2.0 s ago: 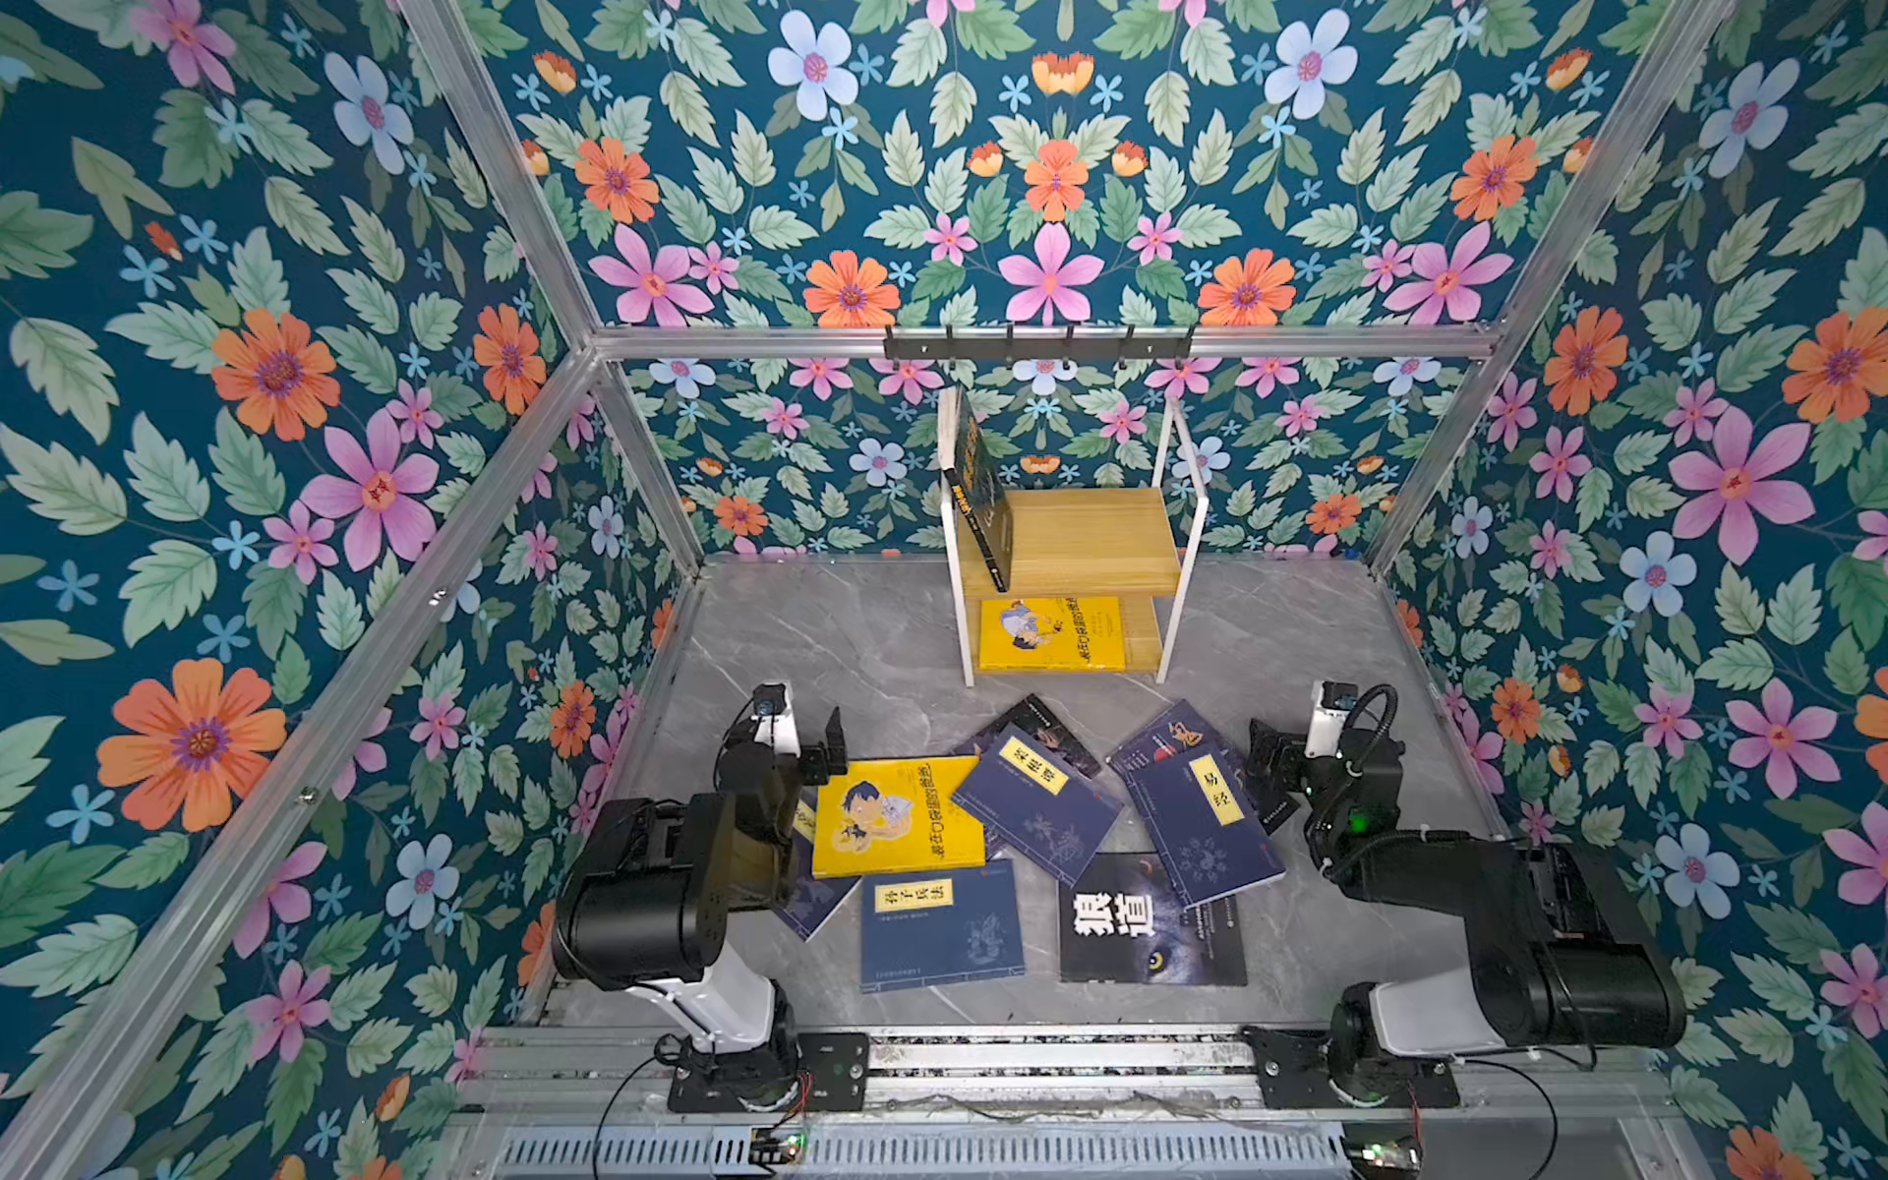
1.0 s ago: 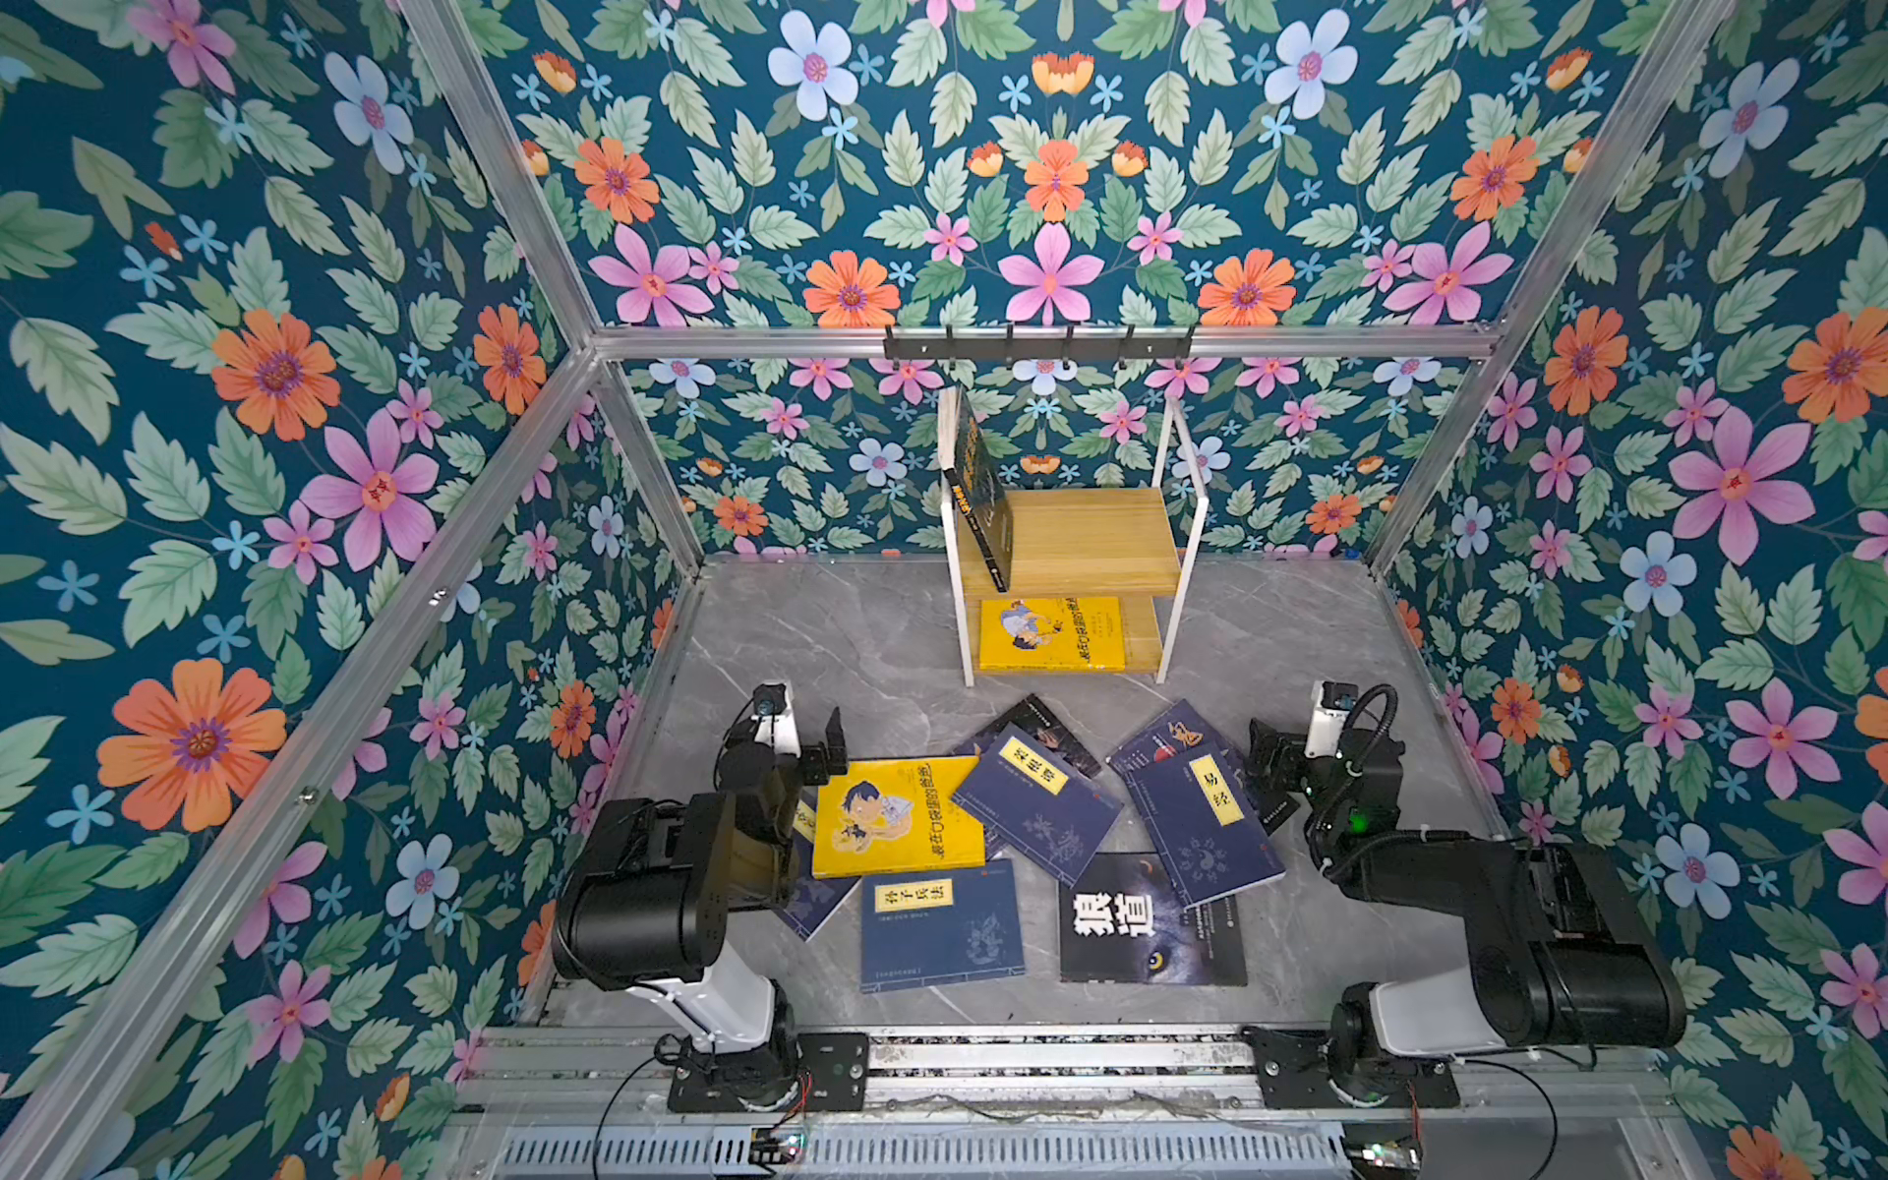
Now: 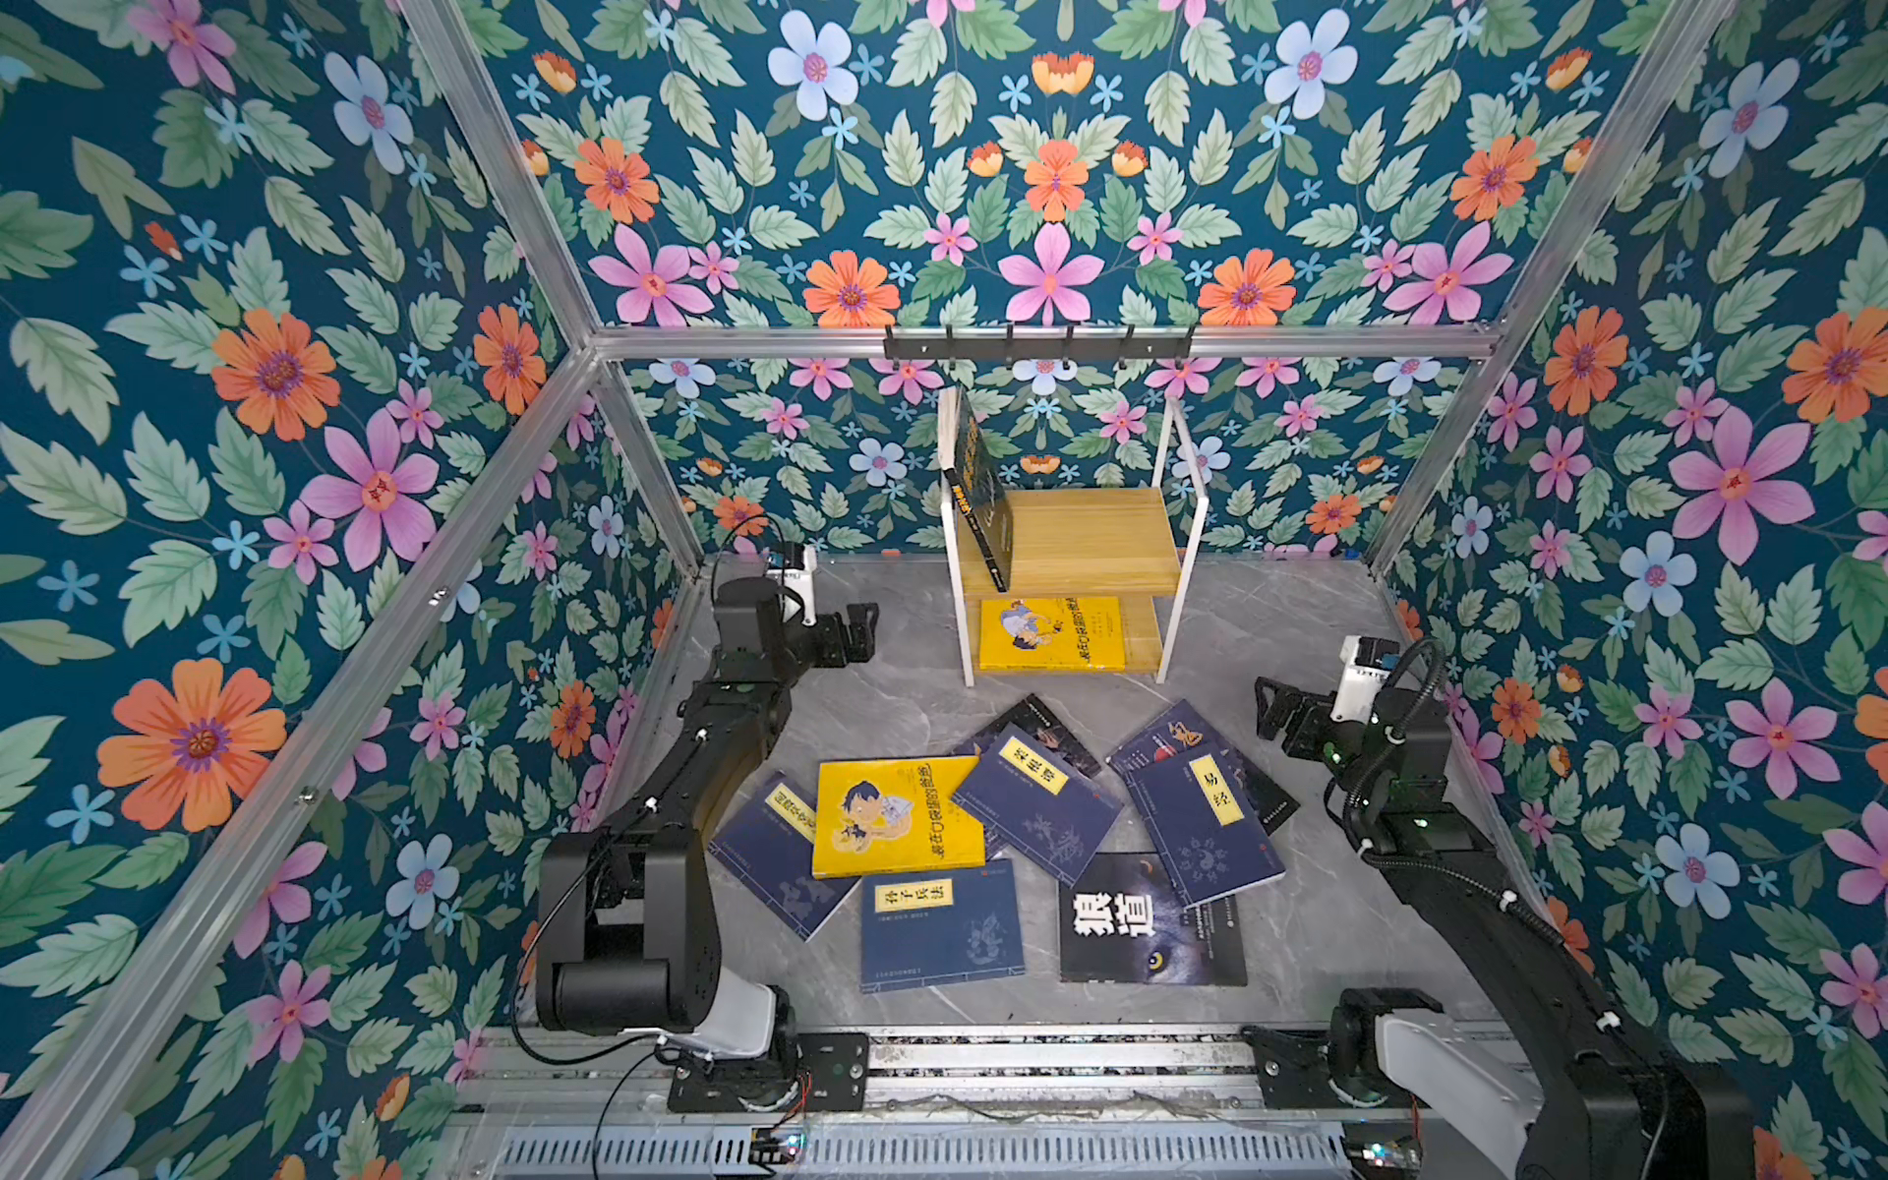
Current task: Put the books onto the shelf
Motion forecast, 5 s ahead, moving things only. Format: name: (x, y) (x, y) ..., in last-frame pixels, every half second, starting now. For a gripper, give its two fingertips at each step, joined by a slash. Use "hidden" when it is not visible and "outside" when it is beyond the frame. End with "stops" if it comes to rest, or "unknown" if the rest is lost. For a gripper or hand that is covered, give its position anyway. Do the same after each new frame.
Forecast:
dark blue book with yellow label: (1035, 799) (1035, 799) (1035, 799) (1035, 799) (1035, 799) (1035, 794) (1029, 776) (1022, 760) (1023, 756) (1021, 760) (1064, 724)
robot's left gripper: (805, 607)/(871, 607) (928, 708)/(979, 703) (952, 749)/(992, 744) (955, 762)/(994, 756) (974, 761)/(1003, 756) (987, 755)/(990, 755) (988, 730)/(992, 729) (982, 712)/(986, 712) (980, 707)/(983, 706) (965, 702)/(982, 695) (895, 672)/(935, 659)
robot's right gripper: (1259, 683)/(1326, 695) (1150, 740)/(1196, 753) (1112, 786)/(1123, 790) (1099, 810)/(1100, 811) (1096, 813)/(1097, 814) (1095, 810)/(1096, 811) (1067, 773)/(1090, 774) (1009, 783)/(1051, 756) (992, 796)/(1030, 758) (1030, 782)/(1034, 777) (1072, 762)/(1076, 758)

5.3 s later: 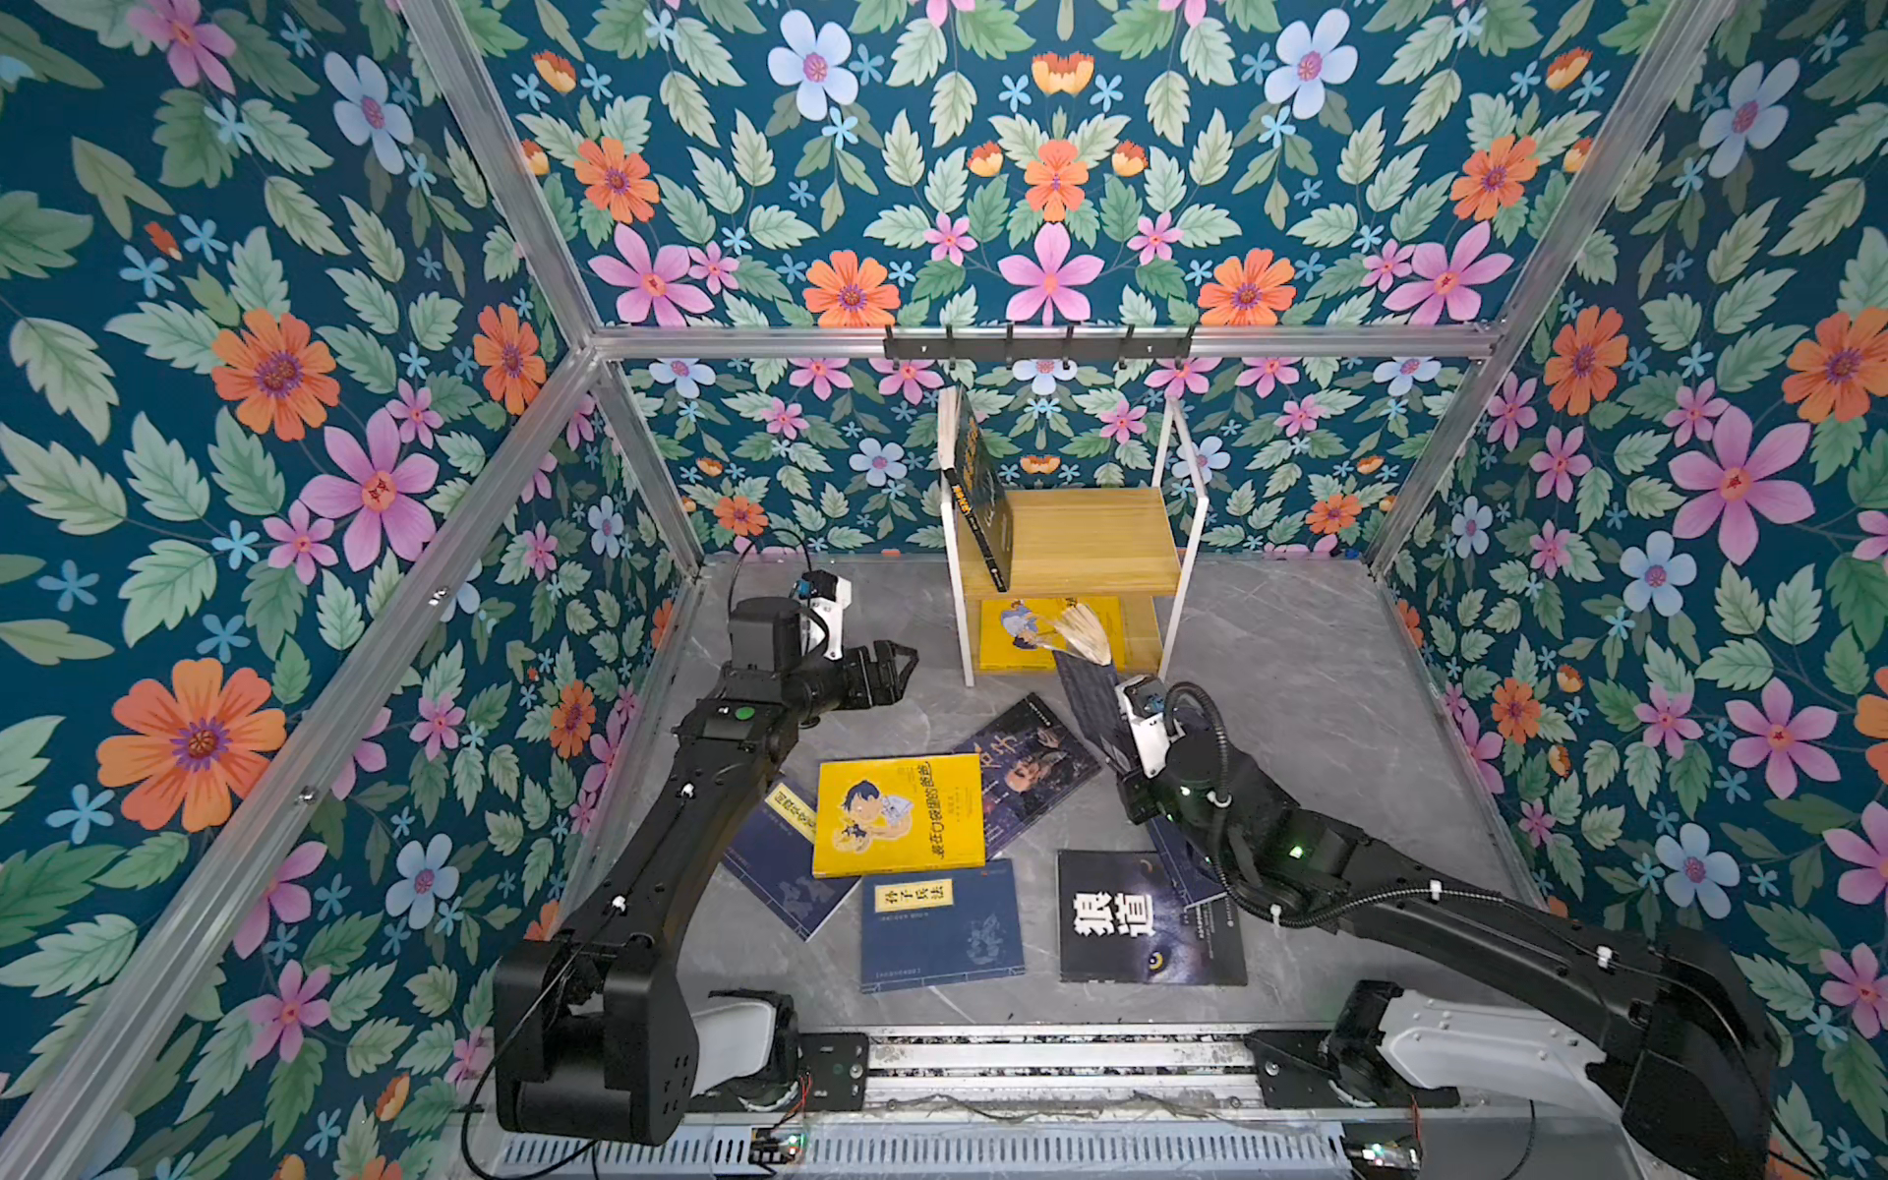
dark blue book with yellow label: (1097, 696) (1099, 586) (1090, 510) (1061, 480) (1016, 465) (997, 492) stops
robot's left gripper: (860, 660)/(915, 655) (831, 701)/(893, 693) stops
robot's right gripper: (1117, 734)/(1122, 731) (1121, 652)/(1127, 650) (1101, 528)/(1107, 526) (1083, 519)/(1089, 516) (1040, 500)/(1046, 498) (1019, 542)/(1024, 539) (1007, 568)/(1020, 558) (993, 597)/(1029, 564) (1003, 591)/(1041, 553) (1001, 592)/(1028, 561) (999, 580)/(1023, 551)

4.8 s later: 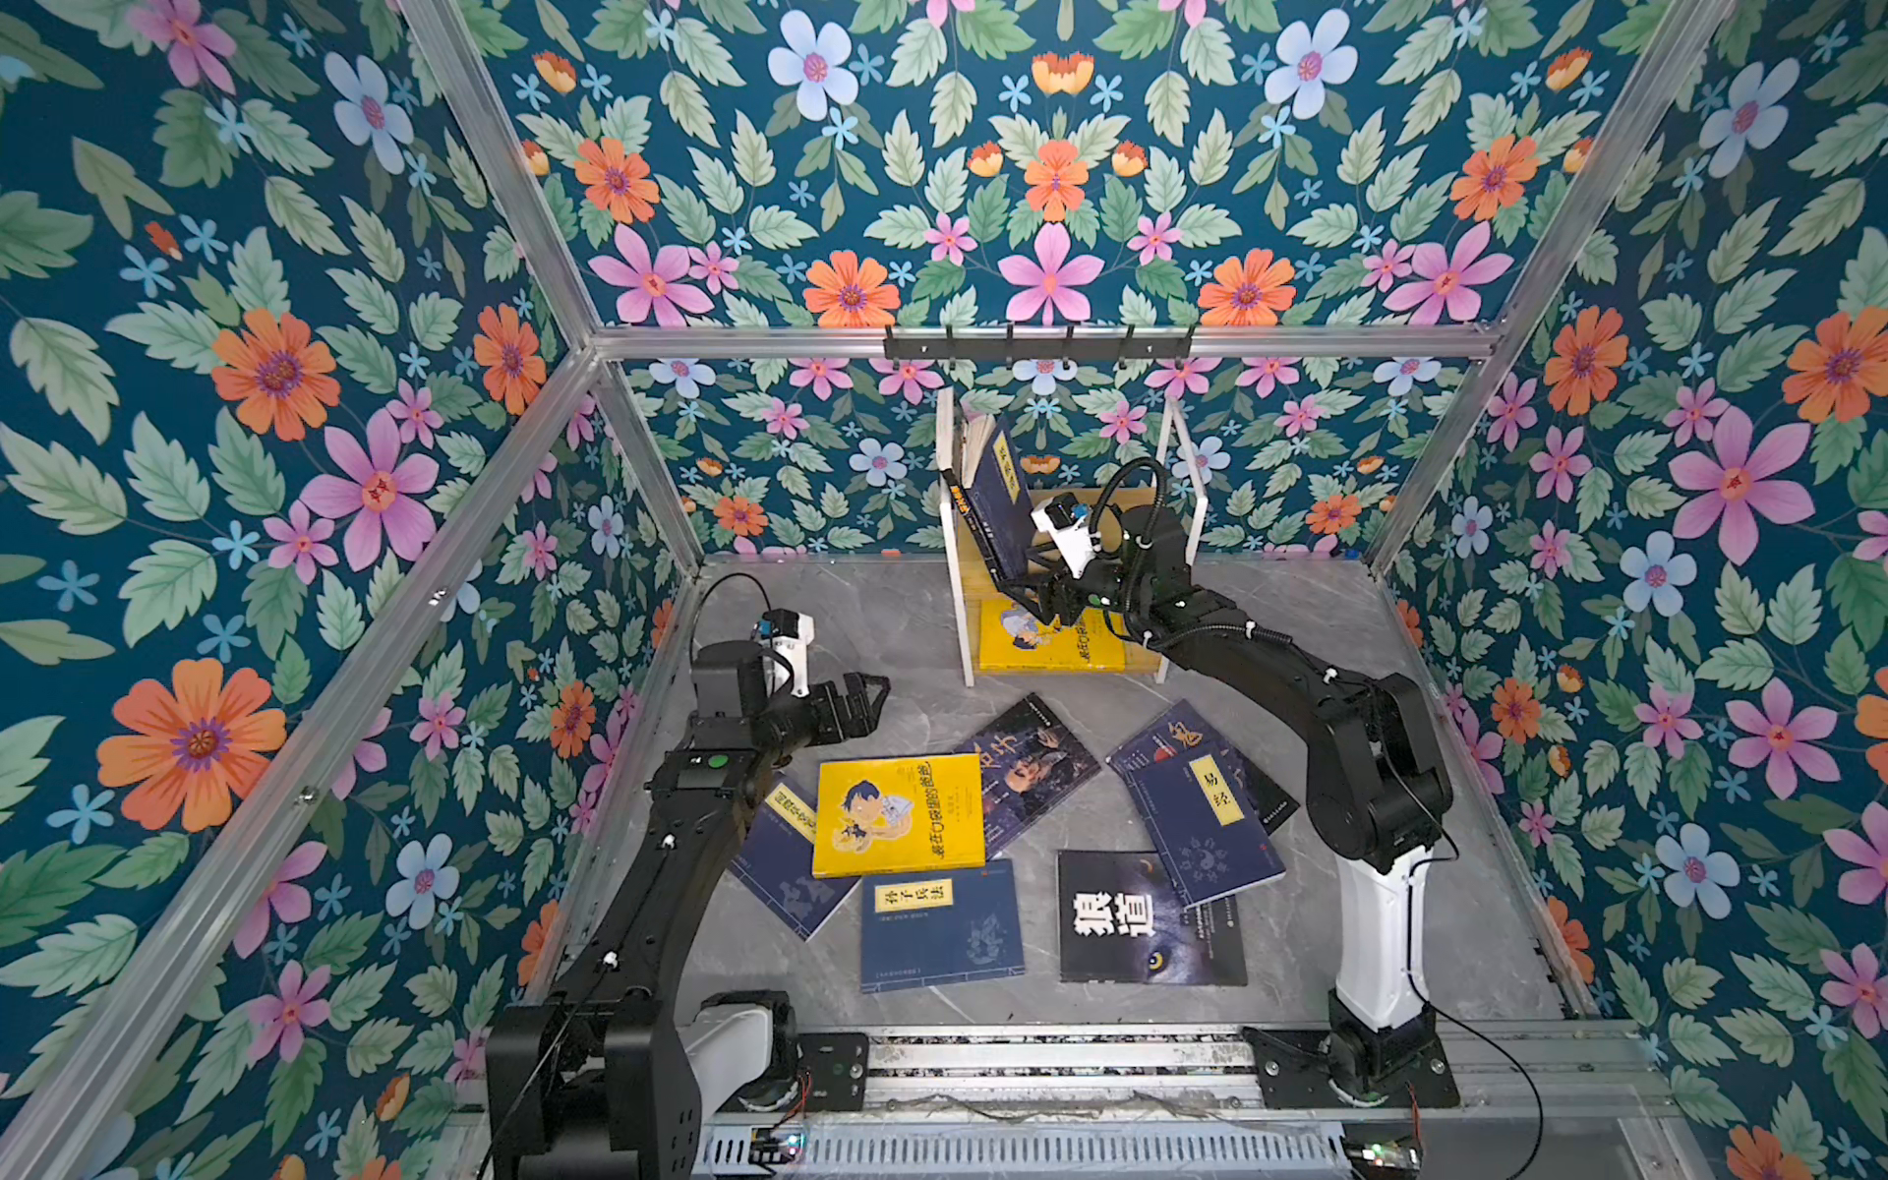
yellow cartoon book: (900, 814) (900, 814) (900, 814) (900, 814) (900, 814) (900, 814) (900, 814) (895, 809) (894, 804) (899, 792) (921, 772)
robot's left gripper: (826, 692)/(886, 683) (823, 693)/(884, 684) (822, 693)/(883, 685) (822, 705)/(883, 696) (804, 750)/(869, 733) (798, 790)/(861, 765) (817, 808)/(874, 782) (818, 806)/(872, 779) (823, 806)/(875, 778) (832, 802)/(881, 774) (837, 795)/(885, 768)
robot's right gripper: (1002, 583)/(1026, 554) (997, 583)/(1022, 549) (1017, 599)/(1046, 562) (1043, 646)/(1083, 626) (1003, 740)/(1044, 741) (977, 789)/(1007, 798) (967, 807)/(991, 818) (957, 804)/(973, 813) (956, 793)/(969, 802) (938, 777)/(952, 788) (959, 770)/(969, 780)

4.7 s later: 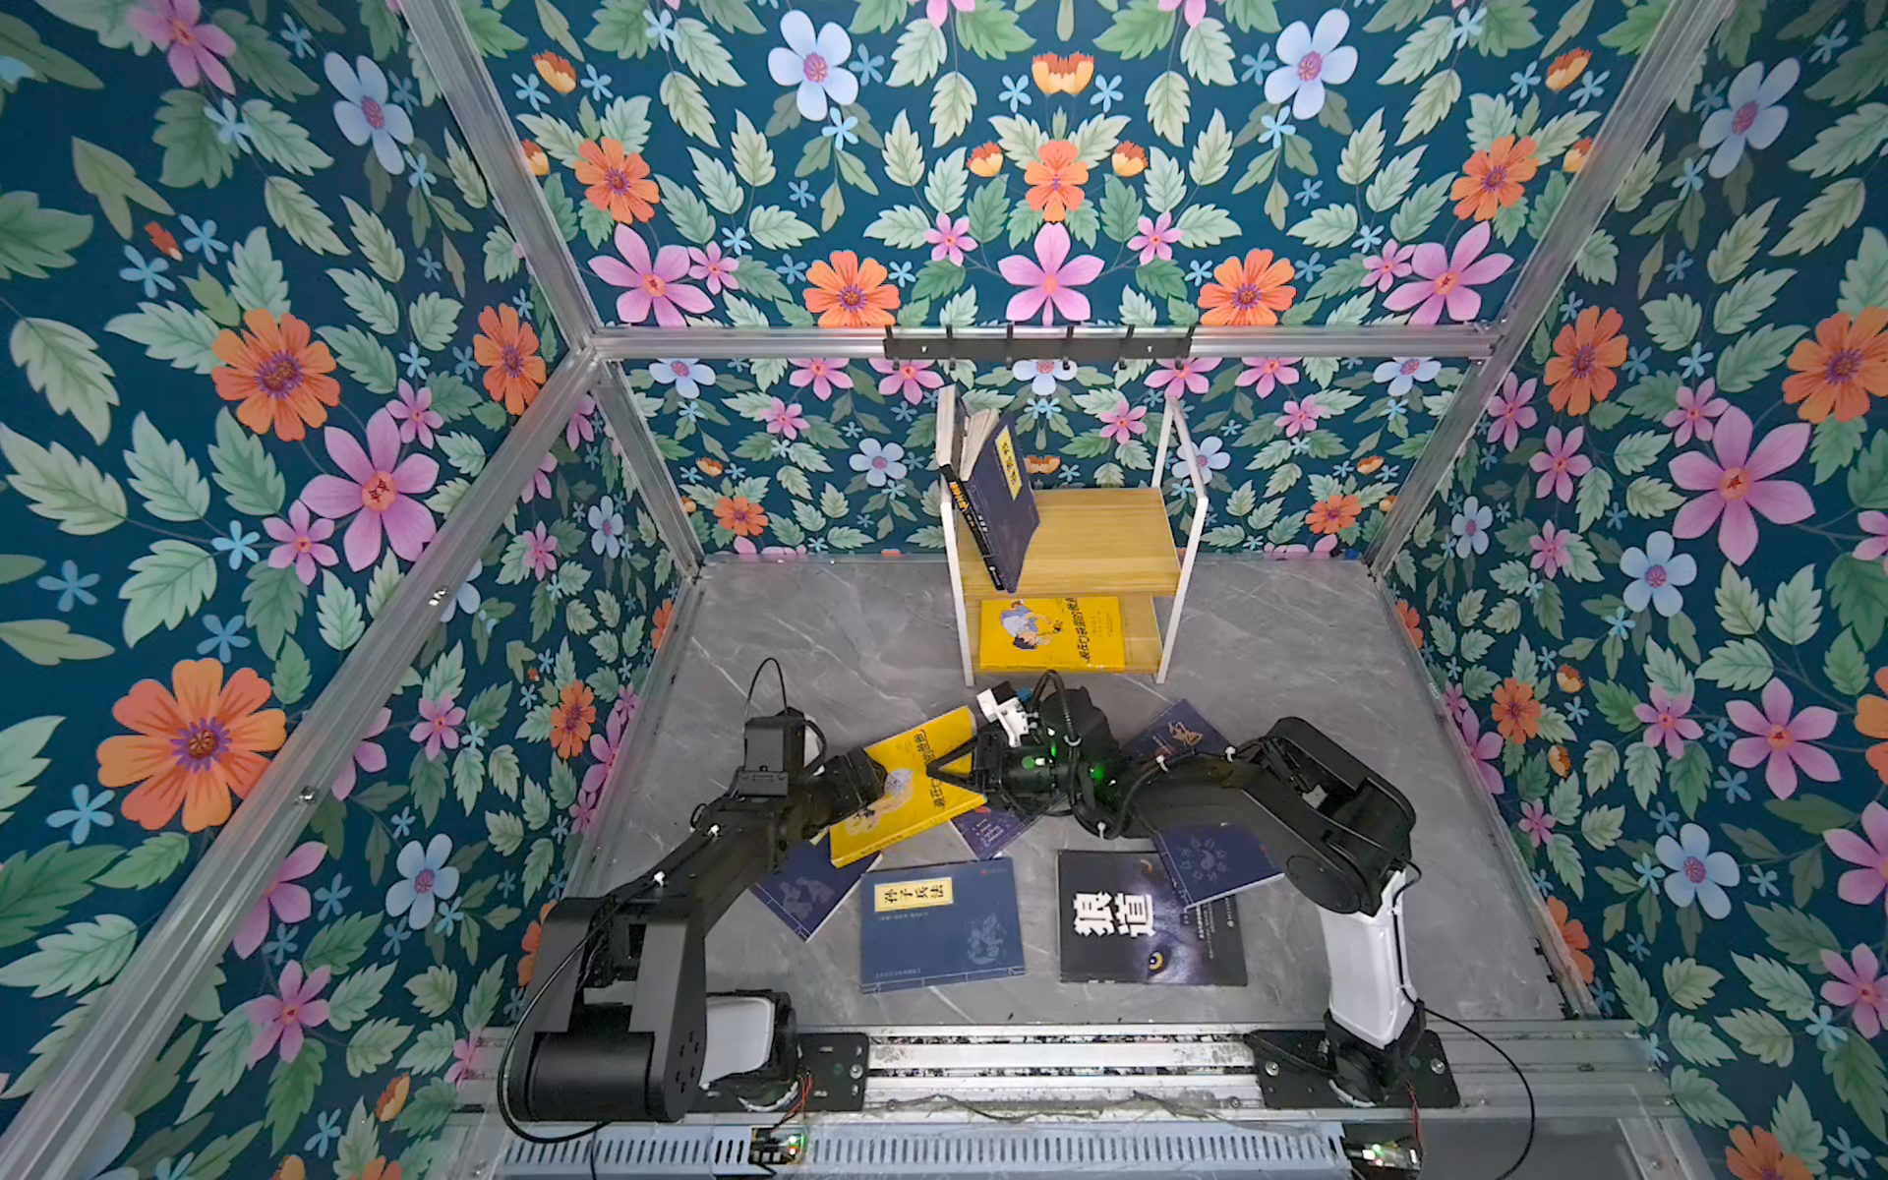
yellow cartoon book: (903, 785) (934, 763) (965, 737) (985, 708) (992, 694) (984, 704) (982, 712) stops
robot's left gripper: (835, 801)/(883, 773) (839, 790)/(887, 763) (853, 724)/(902, 704) (886, 710)/(919, 697) (914, 710)/(928, 698) stops
robot's right gripper: (930, 769)/(943, 781) (973, 779)/(975, 781) (1018, 745)/(1020, 749) (1060, 716)/(1061, 719) (1053, 711)/(1054, 714) (1057, 720)/(1062, 729) (1113, 724)/(1134, 728) (1110, 759)/(1148, 732) (1027, 804)/(1047, 748) (984, 781)/(995, 726) (986, 750)/(987, 742)

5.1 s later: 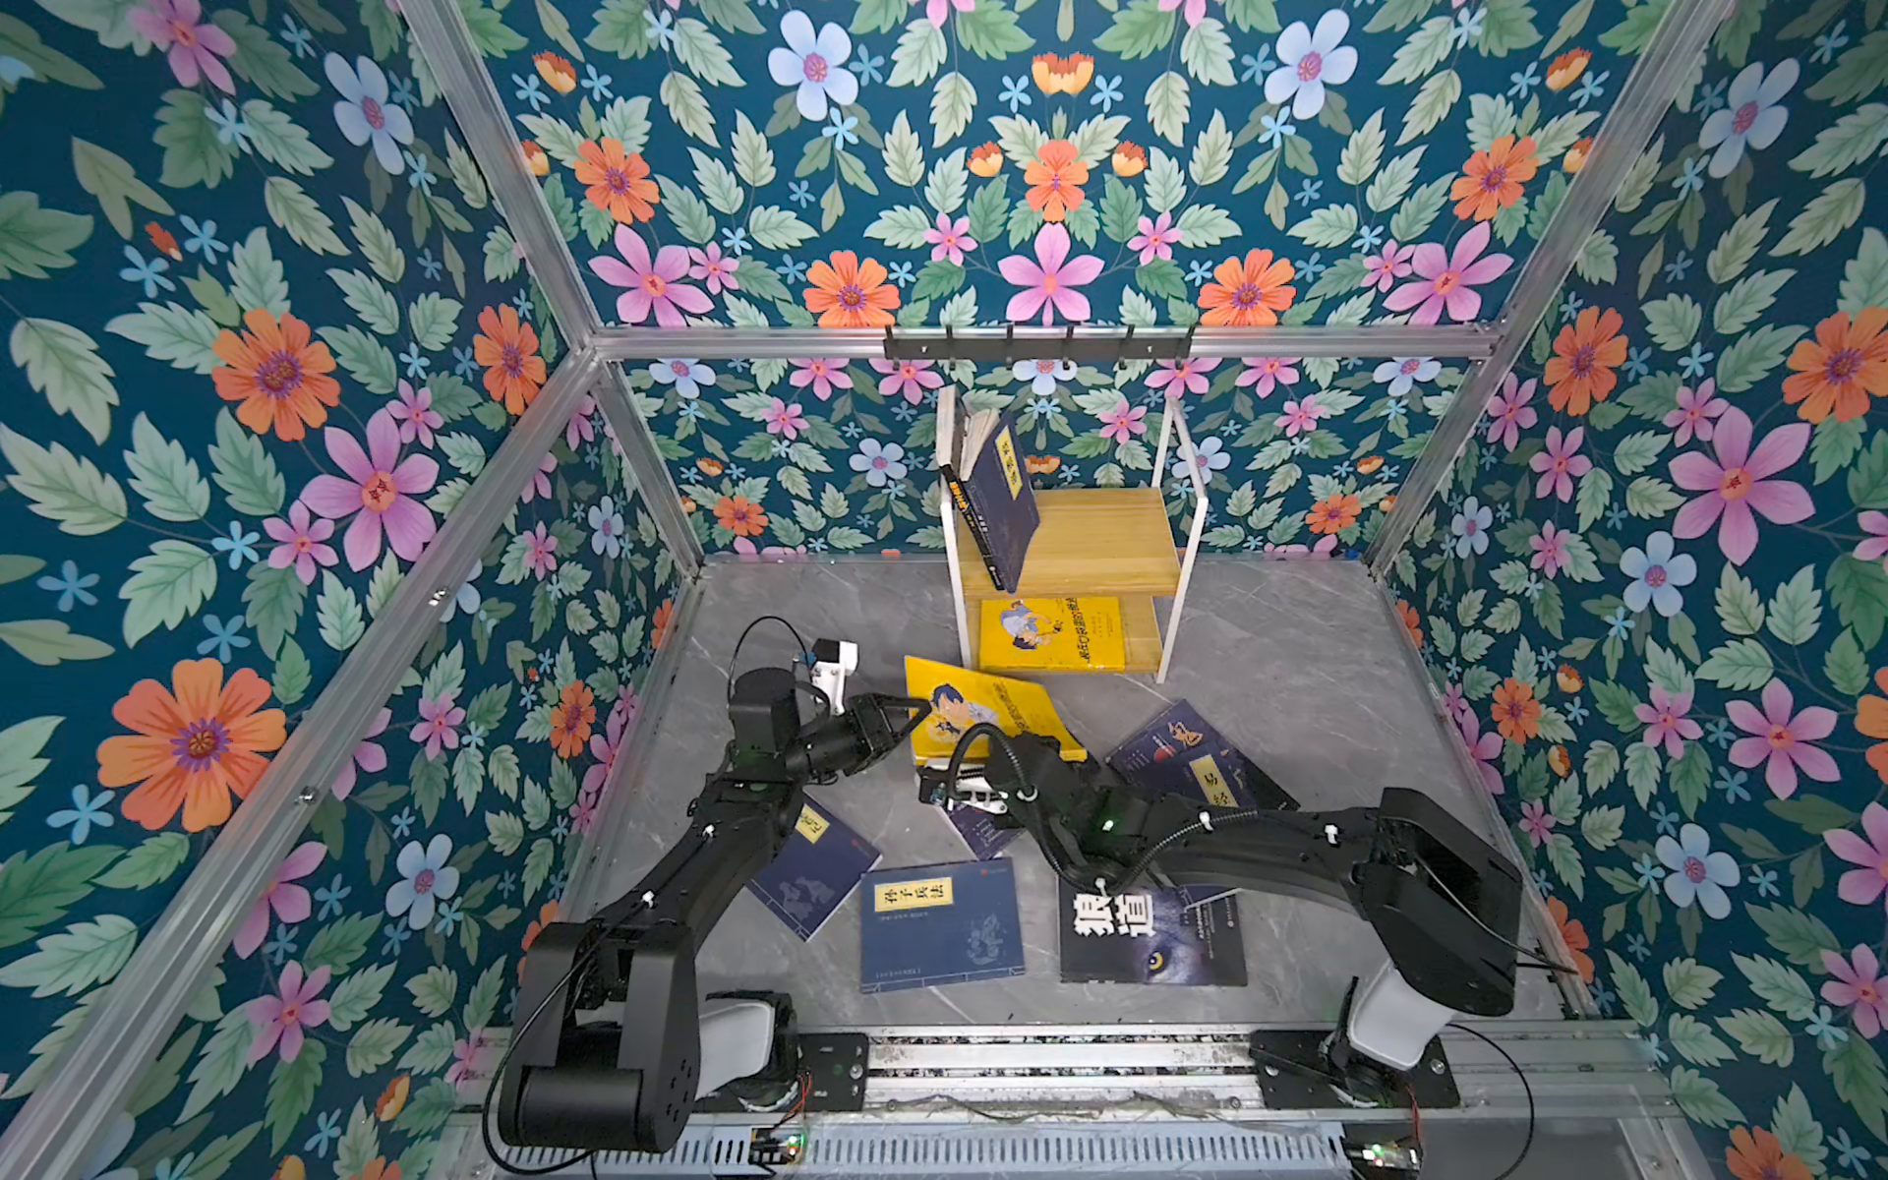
yellow cartoon book: (994, 717) (1050, 714) (1086, 676) (1071, 652) (1065, 650) (1064, 650) (1061, 643) (1058, 636) stops
robot's left gripper: (918, 711)/(926, 703) (900, 710)/(924, 690) (865, 698)/(909, 682) (825, 689)/(887, 691) stops
robot's right gripper: (995, 747)/(996, 743) (1057, 731)/(1059, 722) (1091, 693)/(1092, 685) (1078, 663)/(1079, 656) (1068, 666)/(1069, 659) (1063, 689)/(1068, 658) (1065, 676)/(1066, 671) (1058, 653)/(1059, 646) (1048, 652)/(1050, 640) (1038, 679)/(1045, 647) (1019, 670)/(1029, 639)

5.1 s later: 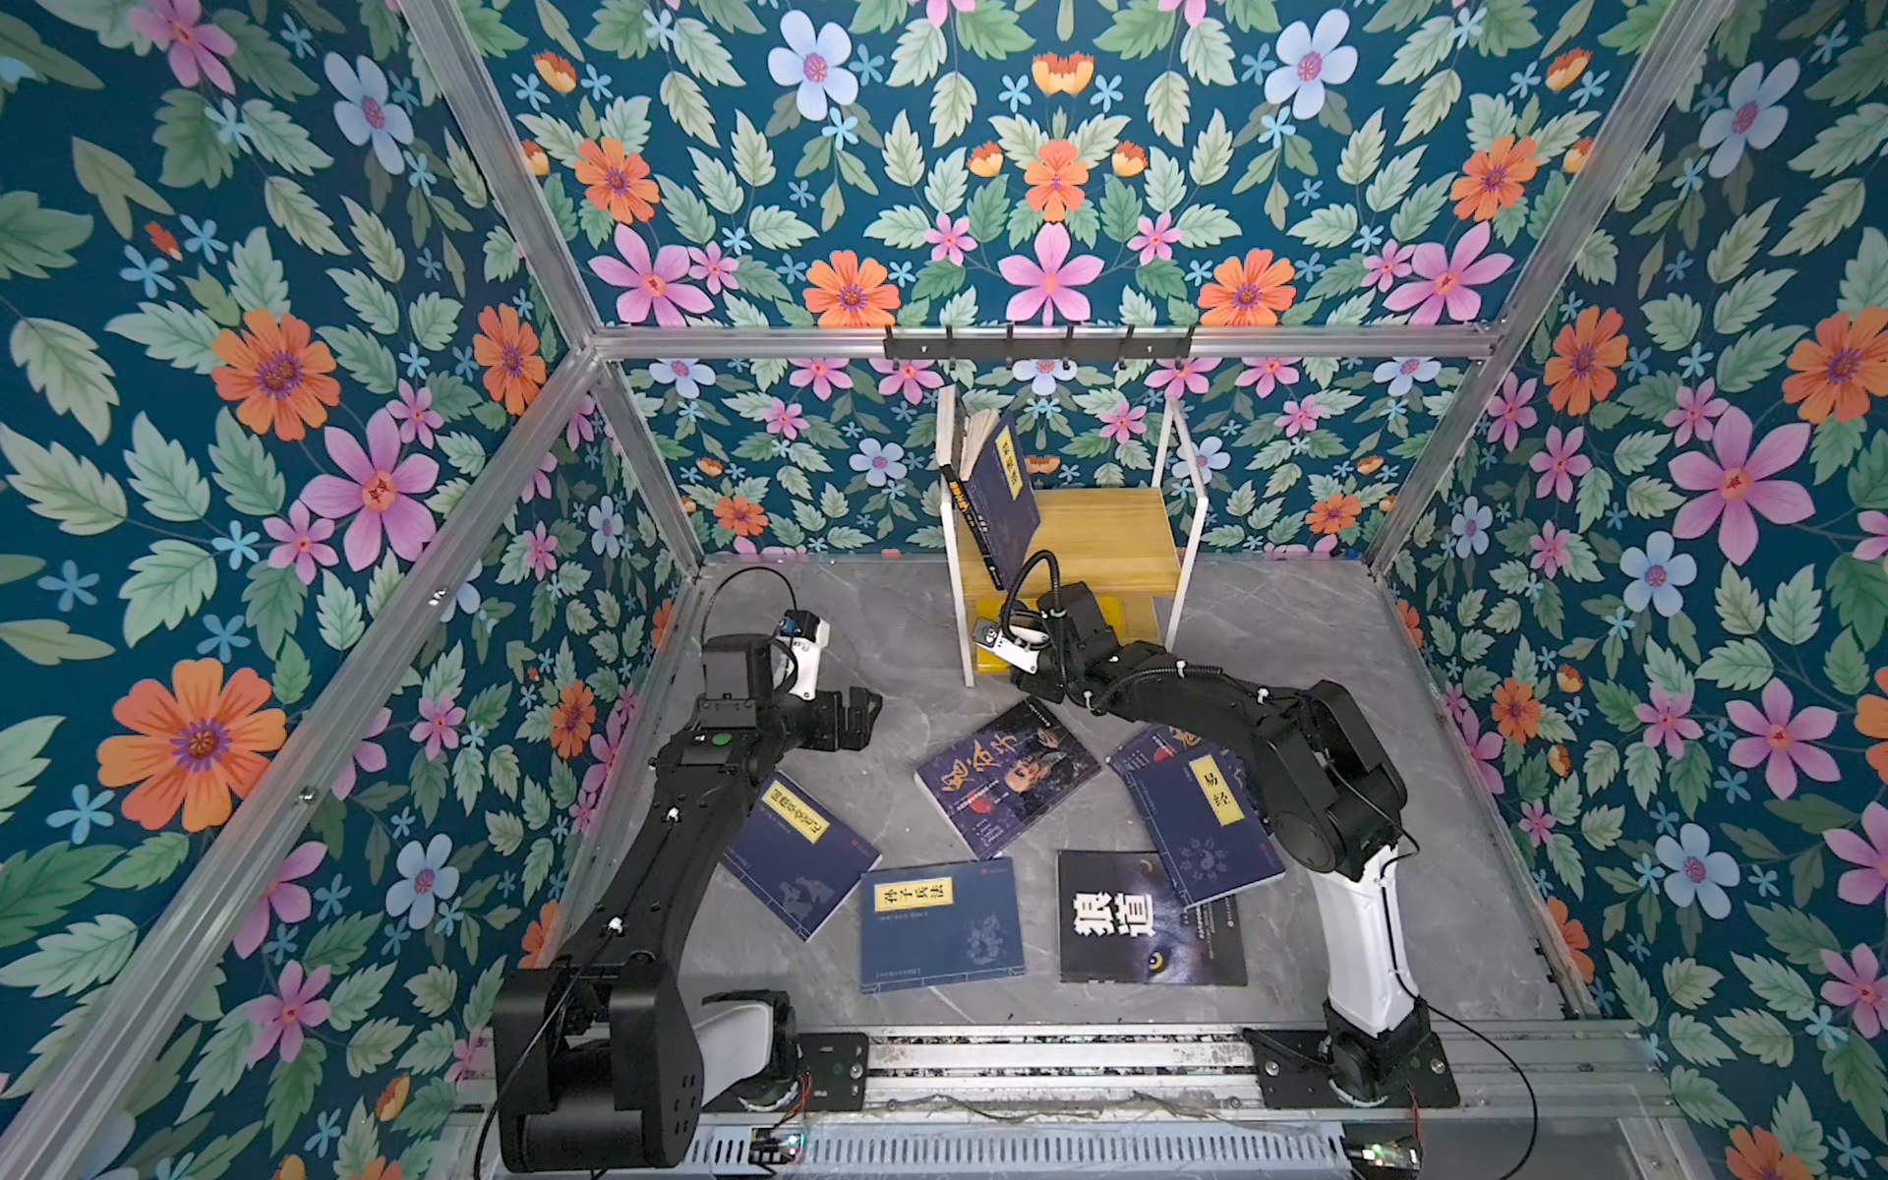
robot's left gripper: (812, 695)/(878, 702) (813, 697)/(880, 704) (814, 697)/(880, 704) (815, 697)/(881, 703) (889, 638)/(890, 637) (939, 604)/(940, 603) (969, 618)/(969, 618) stops
robot's right gripper: (1016, 666)/(1027, 636) (1014, 665)/(1025, 639) (1016, 661)/(1025, 640) (1029, 659)/(1038, 638) (1085, 708)/(1112, 674) (1157, 764)/(1220, 713) (1186, 791)/(1253, 746) stops

